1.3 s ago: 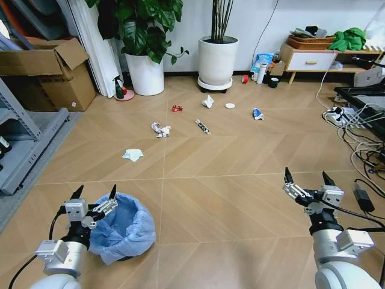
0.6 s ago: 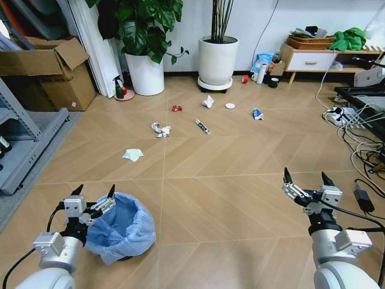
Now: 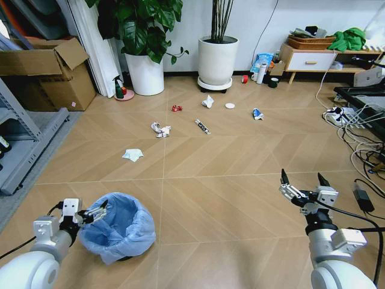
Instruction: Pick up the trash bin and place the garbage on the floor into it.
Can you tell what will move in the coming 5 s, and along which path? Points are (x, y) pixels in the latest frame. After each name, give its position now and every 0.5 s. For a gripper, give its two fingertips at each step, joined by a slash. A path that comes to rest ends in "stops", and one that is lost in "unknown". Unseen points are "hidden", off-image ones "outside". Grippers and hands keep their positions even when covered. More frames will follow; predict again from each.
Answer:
trash bin with blue liner: (118, 228) (118, 228) (118, 228) (118, 227) (117, 226) (118, 216) (119, 207) (118, 200) (121, 200) stops
light blue tissue: (133, 155) (133, 155) (133, 155) (133, 155) (133, 155) (133, 155) (133, 155) (134, 155) (146, 157) (152, 163) (156, 171)
long crumpled white paper: (161, 130) (161, 130) (161, 130) (161, 130) (161, 130) (161, 130) (161, 130) (162, 130) (172, 132) (178, 136) (182, 142)
long black-and-white wrapper: (203, 126) (203, 126) (203, 126) (203, 126) (203, 126) (203, 126) (203, 126) (203, 126) (214, 128) (221, 133) (227, 138)
robot's left gripper: (80, 201)/(106, 201) (77, 212)/(101, 211) (74, 218)/(98, 217) (79, 220)/(97, 219) (87, 222)/(92, 221) (90, 218)/(91, 218) (91, 203)/(91, 203) (87, 198)/(87, 198) (90, 196)/(90, 196) stops
robot's right gripper: (316, 174)/(285, 171) (308, 174)/(278, 172) (303, 175)/(274, 173) (302, 176)/(273, 174) (299, 177)/(271, 175) (298, 177)/(270, 175) (299, 176)/(271, 174) (298, 175)/(269, 175) (298, 175)/(269, 175) (296, 176)/(268, 175) (294, 176)/(266, 176)

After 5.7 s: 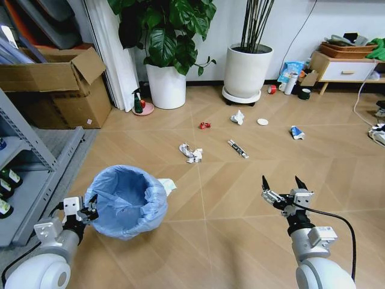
trash bin with blue liner: (126, 202) (126, 202) (127, 202) (128, 201) (129, 201) (128, 203) (126, 205) (125, 207) (126, 206) (129, 206) (134, 207)
light blue tissue: (165, 187) (173, 200) (183, 216) (195, 231) (196, 232) (196, 232) (196, 232) (196, 232) (194, 234) (203, 210) (184, 148)
long crumpled white paper: (191, 154) (199, 163) (210, 174) (221, 184) stops
long black-and-white wrapper: (238, 149) (248, 158) (262, 168) (275, 178) stops
robot's left gripper: (96, 197)/(96, 197) (96, 197)/(96, 197) (96, 196)/(97, 196) (97, 196)/(97, 196) (99, 196)/(99, 196) (97, 197)/(97, 197) (94, 203)/(94, 203) (93, 203)/(93, 203) (95, 201)/(95, 201) (99, 200)/(99, 200) (105, 201)/(105, 201)
robot's right gripper: (293, 177)/(265, 177) (292, 177)/(264, 177) (292, 178)/(264, 178) (289, 178)/(262, 179) (262, 196)/(241, 202) (229, 219)/(215, 232) (206, 218)/(195, 232) (200, 224)/(191, 234) (197, 232)/(195, 235) (205, 209)/(205, 209) (199, 148)/(199, 148)

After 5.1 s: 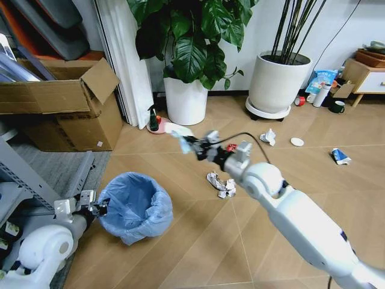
light blue tissue: (180, 136) (132, 170) (136, 199) (138, 206) (139, 209) (139, 209) (140, 211) (140, 210) (141, 210) stops
long crumpled white paper: (222, 185) (222, 185) (222, 185) hidden hidden (224, 195) (228, 216) (231, 238) (232, 243) stops
long black-and-white wrapper: (276, 178) (276, 178) (276, 178) (276, 178) (277, 181) (279, 186) (288, 207) (297, 226) (298, 229) stops
robot's left gripper: (108, 200)/(108, 200) (116, 199)/(117, 199) (116, 197)/(117, 197) (111, 197)/(111, 197) (112, 198)/(112, 198) (110, 197)/(110, 197) (111, 199)/(112, 199) (112, 198)/(112, 198) stops
robot's right gripper: (186, 138)/(186, 138) (138, 176)/(138, 176) (140, 183)/(133, 191) (165, 154)/(146, 166) (211, 150)/(191, 157) (235, 160)/(215, 165) (242, 170)/(222, 175) (240, 186)/(221, 192) (239, 226)/(225, 238) (242, 240)/(228, 251) (235, 241)/(228, 246)

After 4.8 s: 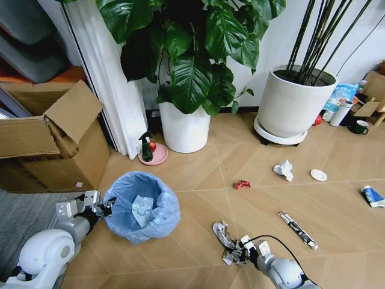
trash bin with blue liner: (142, 207) (143, 207) (144, 208) (147, 210) (151, 208) (153, 206) (152, 204) (152, 204) (152, 206) (151, 207) (152, 210)
light blue tissue: (143, 210) (144, 210) (144, 211) (147, 214) (152, 212) (153, 211) (153, 209) (153, 209) (153, 210) (152, 212) (152, 214)
long crumpled white paper: (230, 243) (231, 237) (234, 209) (221, 162) (173, 168) (154, 182) (160, 189) (157, 200) (149, 212) (147, 213) (147, 216)
robot's left gripper: (115, 199)/(115, 199) (115, 198)/(115, 198) (115, 199)/(115, 199) (121, 202)/(121, 202) (129, 196)/(129, 196) (129, 195)/(129, 195) (128, 193)/(128, 193) (127, 194)/(128, 194) (127, 196)/(127, 196) (125, 197)/(125, 197) (126, 199)/(126, 199)
robot's right gripper: (238, 241)/(228, 248) (232, 240)/(230, 241) (235, 213)/(235, 213) (222, 152)/(222, 152) (165, 158)/(165, 158) (153, 180)/(151, 182) (157, 181)/(146, 195) (161, 174)/(143, 194) (148, 165)/(129, 185) (190, 153)/(171, 165) (225, 157)/(207, 166)

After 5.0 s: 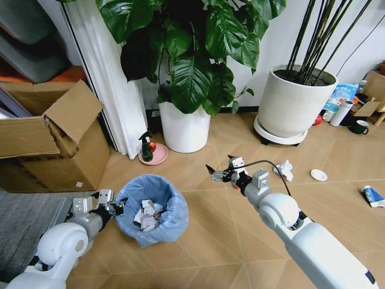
long black-and-white wrapper: hidden hidden (274, 231) (266, 232) (264, 232) (267, 243) (271, 256) (275, 268) (276, 271) stops
robot's right gripper: (225, 157)/(207, 166) (231, 157)/(212, 165) (231, 161)/(212, 169) (232, 163)/(213, 171) (235, 165)/(216, 172) (234, 166)/(215, 173) (232, 168)/(214, 175) (232, 170)/(214, 178) (254, 201)/(239, 213) (281, 244)/(267, 257) (278, 253)/(264, 265)

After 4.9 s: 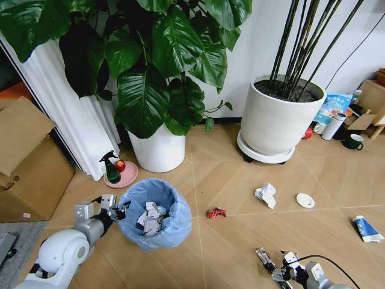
trash bin with blue liner: (155, 214) (154, 214) (154, 213) (154, 212) (154, 213) (159, 209) (163, 206) (163, 204) (160, 202) stops
light blue tissue: (155, 217) (155, 217) (154, 216) (154, 215) (155, 216) (159, 213) (162, 210) hidden hidden hidden hidden
long crumpled white paper: (151, 219) (151, 219) (150, 219) (150, 218) (151, 218) (155, 215) (159, 211) (159, 210) (157, 208) stops
long black-and-white wrapper: (276, 271) (275, 272) (271, 272) (266, 246) (246, 189) (208, 151) (169, 157) (155, 182) (148, 194) (141, 196) (141, 197)
robot's left gripper: (129, 203)/(130, 203) (129, 203)/(129, 203) (129, 202)/(129, 202) (128, 201)/(128, 201) (130, 200)/(130, 200) (136, 196)/(136, 196) (141, 191)/(141, 191) (141, 190)/(141, 190) (141, 189)/(141, 189) (134, 189)/(134, 189) (135, 192)/(135, 192)
robot's right gripper: (280, 254)/(266, 266) (269, 256)/(259, 264) (262, 260)/(260, 261) (258, 237)/(258, 237) (239, 175)/(239, 175) (200, 133)/(200, 134) (156, 143)/(156, 143) (149, 161)/(144, 166) (162, 151)/(147, 162) (225, 165)/(210, 174) (231, 199)/(218, 208)

